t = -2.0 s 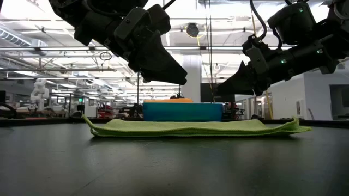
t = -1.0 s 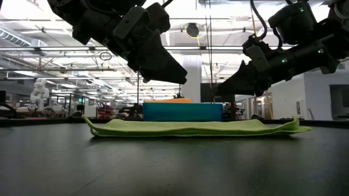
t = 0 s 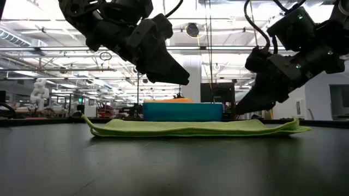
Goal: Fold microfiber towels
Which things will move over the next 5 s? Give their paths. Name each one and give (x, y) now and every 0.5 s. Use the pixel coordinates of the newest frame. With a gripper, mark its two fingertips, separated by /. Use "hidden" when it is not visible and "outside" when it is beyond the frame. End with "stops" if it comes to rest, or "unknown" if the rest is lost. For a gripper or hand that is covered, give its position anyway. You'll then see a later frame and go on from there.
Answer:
green microfiber towel: (193, 128) (193, 128) (193, 128) (194, 124) (196, 121) (197, 118) stops
left gripper: (189, 75)/(188, 83) (188, 71)/(188, 82) (187, 68)/(188, 80) (194, 67)/(193, 80) (200, 66)/(199, 79) (207, 65)/(204, 79) (211, 73)/(208, 83) (216, 81)/(212, 88) (218, 87)/(215, 90) stops
right gripper: (236, 111)/(230, 114) (235, 95)/(231, 101) (249, 106)/(248, 112) (238, 99)/(238, 104) (227, 93)/(228, 96) (216, 86)/(218, 88) (216, 86)/(218, 88) (216, 86)/(218, 88) (216, 86)/(218, 88) (224, 90)/(224, 90) (242, 97)/(238, 96)

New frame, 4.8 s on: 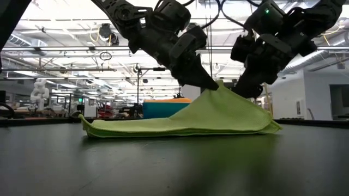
green microfiber towel: (197, 118) (197, 118) (201, 116) (205, 115) (211, 113) (213, 111) (214, 110) (215, 109) (214, 110) (213, 110) (209, 101)
left gripper: (218, 87)/(216, 89) (218, 87)/(217, 88) (220, 84)/(219, 86) (220, 83)/(219, 84) (219, 83)/(218, 85) (219, 80)/(218, 82) (220, 78)/(219, 80) (220, 76)/(219, 78) (221, 75)/(220, 77) (221, 75)/(219, 77) (212, 64)/(211, 65)
right gripper: (233, 93)/(230, 92) (252, 103)/(247, 100) (261, 118)/(274, 122) (270, 128)/(269, 120) (272, 114)/(271, 111) (268, 104)/(269, 107) (265, 95)/(267, 103) (259, 91)/(265, 101) (259, 101)/(262, 104) (259, 102)/(261, 103) (253, 83)/(255, 84)

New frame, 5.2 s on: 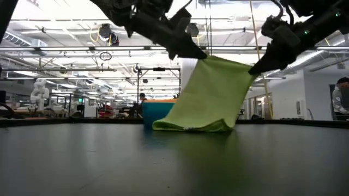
green microfiber towel: (206, 96) (204, 105) (198, 115) (196, 118) (194, 121) (192, 123) (192, 123) (191, 122) (191, 118) (191, 115) (184, 109)
left gripper: (206, 56)/(205, 58) (188, 79)/(187, 81) (175, 99)/(174, 101) (168, 107)/(169, 107) (165, 86)/(166, 85) (166, 70)/(166, 67) (172, 64)/(170, 59) (178, 64)/(177, 59) (188, 73)/(186, 70) (198, 81)/(196, 80) (185, 86)/(183, 86)
right gripper: (249, 72)/(251, 73) (232, 81)/(234, 83) (226, 104)/(228, 105) (223, 108)/(226, 109) (227, 109)/(228, 111) (229, 109)/(231, 114) (226, 111)/(231, 120) (221, 110)/(227, 121) (213, 100)/(218, 106) (205, 89)/(208, 92) (197, 75)/(199, 77)

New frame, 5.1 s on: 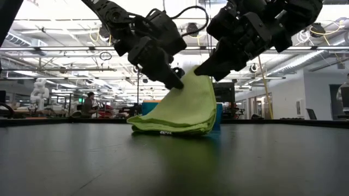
green microfiber towel: (182, 108) (181, 94) (180, 80) (179, 73) (180, 91) (175, 97) (173, 99) (171, 100) stops
left gripper: (182, 87)/(179, 87) (176, 75)/(174, 75) (171, 63)/(169, 63) (166, 58)/(165, 58) (165, 80)/(164, 80) (161, 90)/(160, 89) (140, 65)/(140, 66) (116, 33)/(116, 35) (93, 10)/(93, 14) (80, 29)/(79, 32) (83, 49)/(83, 52)
right gripper: (195, 72)/(197, 73) (196, 63)/(197, 65) (197, 55)/(198, 56) (197, 52)/(198, 53) (194, 70)/(195, 72) (191, 86)/(192, 87) (207, 69)/(208, 71) (229, 44)/(230, 46) (250, 26)/(250, 29) (264, 37)/(265, 39) (263, 52)/(263, 54)

